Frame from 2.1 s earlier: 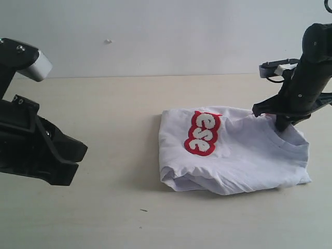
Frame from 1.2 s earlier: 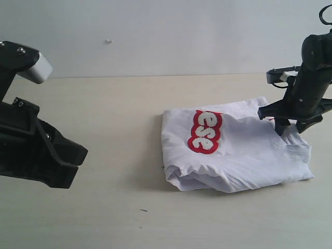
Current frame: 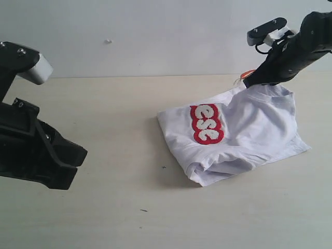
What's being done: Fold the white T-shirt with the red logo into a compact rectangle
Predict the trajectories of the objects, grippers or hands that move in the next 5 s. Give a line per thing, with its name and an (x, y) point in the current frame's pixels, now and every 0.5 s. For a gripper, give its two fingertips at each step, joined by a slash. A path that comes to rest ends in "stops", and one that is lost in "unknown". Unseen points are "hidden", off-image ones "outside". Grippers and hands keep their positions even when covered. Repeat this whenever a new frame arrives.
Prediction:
white T-shirt with red logo: (233, 133) (231, 136) (231, 136) (182, 154) (182, 154) (163, 162) (155, 164) stops
robot's left gripper: (83, 158)/(83, 158) (85, 158)/(85, 158) (85, 159)/(85, 159) (80, 152)/(81, 152) (78, 151)/(78, 152) (69, 142)/(69, 142) (59, 132)/(59, 133) (30, 108)/(30, 108) stops
robot's right gripper: (261, 81)/(266, 79) (278, 73)/(287, 71) (221, 138)/(221, 138) (166, 151)/(166, 151) (172, 127)/(175, 127) (157, 174)/(157, 174) (103, 176)/(104, 176) (93, 197)/(94, 197) (134, 188)/(134, 187) (136, 176)/(136, 176) (199, 127)/(218, 124)

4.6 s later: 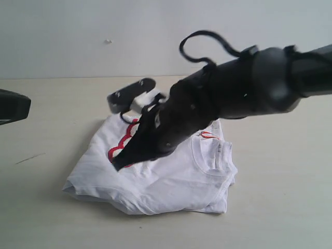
white T-shirt with red logo: (155, 164) (155, 164) (155, 164) (160, 158) (166, 151) (172, 145) (178, 140) stops
robot's left gripper: (30, 108)/(30, 108) (30, 108)/(30, 109) (30, 110)/(30, 111) (30, 110)/(30, 111) (29, 110)/(30, 111) (28, 109)/(29, 110) (28, 109)/(28, 110) (28, 109)/(28, 110) outside outside outside
robot's right gripper: (140, 154)/(141, 153) (211, 133)/(230, 129) (210, 157)/(228, 155) (216, 144)/(217, 144) (221, 71)/(222, 71) (201, 80)/(214, 75) (215, 57)/(228, 55) (199, 132)/(199, 132) (229, 60)/(229, 60) outside outside

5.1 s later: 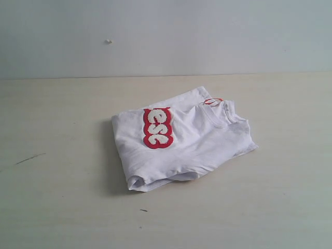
white T-shirt with red logo: (178, 140) (178, 140) (178, 140) (176, 143) (167, 154) stops
robot's right gripper: outside (317, 79)/(317, 79) (200, 123)/(200, 123) (170, 172)/(170, 172) (135, 177)/(136, 177) (151, 93)/(151, 93) outside outside outside stops

